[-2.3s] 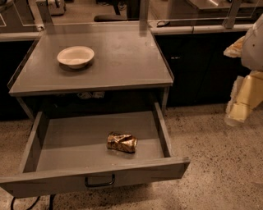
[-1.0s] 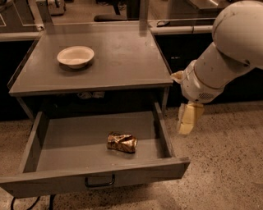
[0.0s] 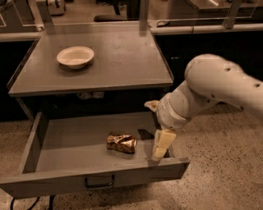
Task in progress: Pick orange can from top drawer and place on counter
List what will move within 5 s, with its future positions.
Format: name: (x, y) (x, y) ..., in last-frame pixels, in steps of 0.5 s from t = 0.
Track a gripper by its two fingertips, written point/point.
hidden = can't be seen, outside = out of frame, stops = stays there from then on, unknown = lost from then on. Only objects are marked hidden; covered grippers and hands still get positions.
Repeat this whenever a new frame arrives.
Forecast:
robot gripper with yellow fingers: (155, 159)/(145, 105) (133, 163)/(127, 110) (123, 160)/(122, 107) (124, 155)/(129, 104) (123, 154)/(129, 103) (120, 155)/(126, 104) (118, 158)/(124, 109) (115, 162)/(121, 116) (115, 164)/(120, 119) (116, 164)/(121, 120) (118, 164)/(122, 120)

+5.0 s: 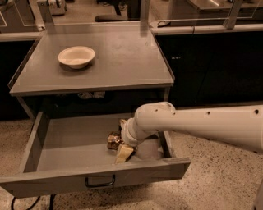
crumpled orange can: (122, 142) (122, 142) (123, 142) (119, 141) (116, 140) (110, 130) (110, 119) (114, 111) (109, 80) (106, 71) (108, 57)
robot gripper with yellow fingers: (118, 164)/(122, 120) (117, 159)/(120, 125) (116, 155)/(119, 130) (114, 152)/(116, 129) (111, 150)/(114, 128) (106, 141)/(109, 119) (107, 131)/(110, 108) (111, 123)/(114, 101) (108, 90)/(109, 71) (106, 81)/(107, 61) (108, 68)/(108, 48)

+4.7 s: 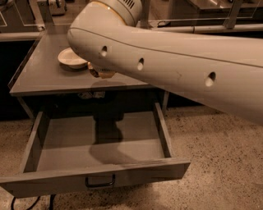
crumpled orange can: (106, 67) (110, 51) (115, 33) (114, 30) (119, 42) (123, 57) (125, 71) stops
robot gripper with yellow fingers: (106, 78)/(106, 58) (109, 62)/(110, 42) (112, 45)/(114, 25) (113, 42)/(112, 22) (118, 54)/(116, 34) (121, 68)/(121, 49) (121, 80)/(124, 62) (121, 80)/(124, 61) (122, 83)/(124, 58) (123, 89)/(125, 53) (125, 94)/(125, 48)

